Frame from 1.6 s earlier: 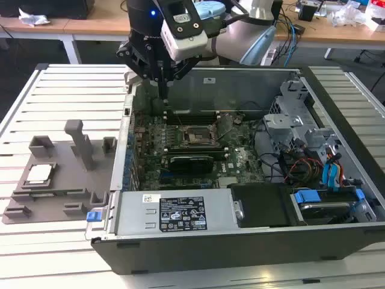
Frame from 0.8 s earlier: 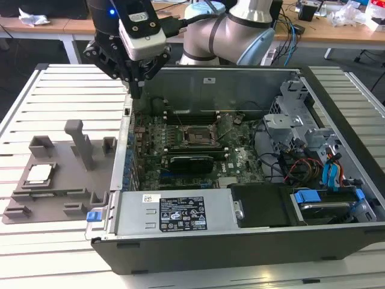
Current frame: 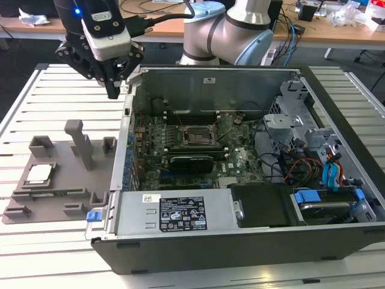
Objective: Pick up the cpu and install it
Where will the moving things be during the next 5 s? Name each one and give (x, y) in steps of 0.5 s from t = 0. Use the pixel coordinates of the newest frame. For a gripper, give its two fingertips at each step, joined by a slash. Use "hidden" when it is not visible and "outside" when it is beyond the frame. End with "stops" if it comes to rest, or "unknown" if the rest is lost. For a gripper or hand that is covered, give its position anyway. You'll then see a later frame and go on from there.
gripper: (118, 112)/(118, 112) (105, 113)/(105, 113) (90, 113)/(90, 113) (82, 113)/(82, 113) (71, 114)/(71, 114) (58, 114)/(58, 114) (47, 115)/(47, 115) (37, 115)/(37, 115) (31, 115)/(30, 115) (22, 115)/(22, 115) (15, 116)/(14, 116)

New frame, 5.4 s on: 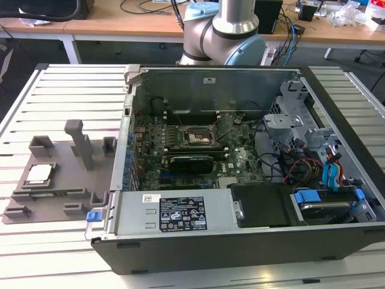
gripper: (15, 116)/(14, 116) (14, 116)/(14, 116) (14, 116)/(14, 116) (23, 116)/(4, 115) (27, 115)/outside (29, 117)/(1, 117) (30, 119)/(2, 119) (31, 121)/(3, 121) (30, 123)/(2, 124) (31, 124)/(2, 125) (32, 125)/(4, 127)

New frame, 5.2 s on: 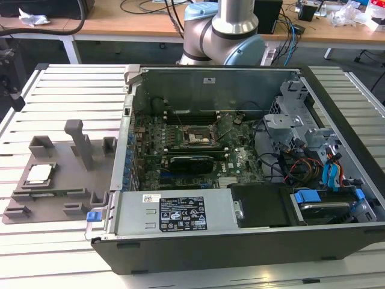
gripper: (32, 126)/(4, 127) (33, 127)/(5, 128) (33, 127)/(6, 129) (34, 128)/(6, 129) (34, 129)/(7, 130) (34, 129)/(7, 130) (35, 129)/(7, 130) (35, 130)/(7, 131) stops

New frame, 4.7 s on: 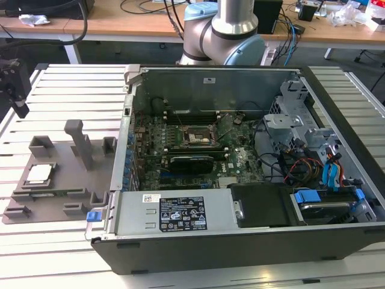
gripper: (36, 131)/(9, 132) (37, 132)/(9, 134) (37, 134)/(11, 135) (38, 135)/(11, 136) (39, 136)/(12, 137) (40, 138)/(14, 139) (41, 140)/(15, 141) (42, 141)/(16, 143) (43, 142)/(17, 144) stops

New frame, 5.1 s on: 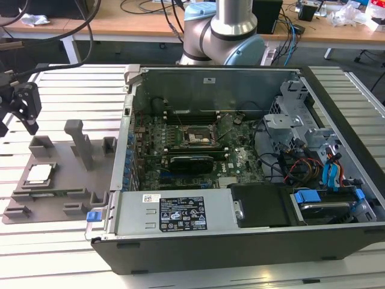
gripper: (44, 145)/(19, 147) (45, 146)/(20, 148) (46, 148)/(21, 150) (47, 149)/(22, 151) (48, 150)/(23, 152) (49, 151)/(24, 153) (53, 157)/(28, 159) (54, 159)/(30, 161) (54, 163)/(30, 164) (55, 168)/(32, 170) (56, 169)/(33, 172)

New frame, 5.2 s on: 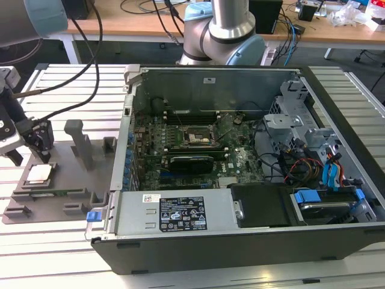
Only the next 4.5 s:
gripper: (56, 170)/(33, 172) (57, 170)/(34, 173) (57, 171)/(34, 174) (58, 172)/(35, 175) (59, 173)/(36, 176) (59, 174)/(37, 177) (61, 176)/(39, 179) (61, 179)/(39, 182) stops

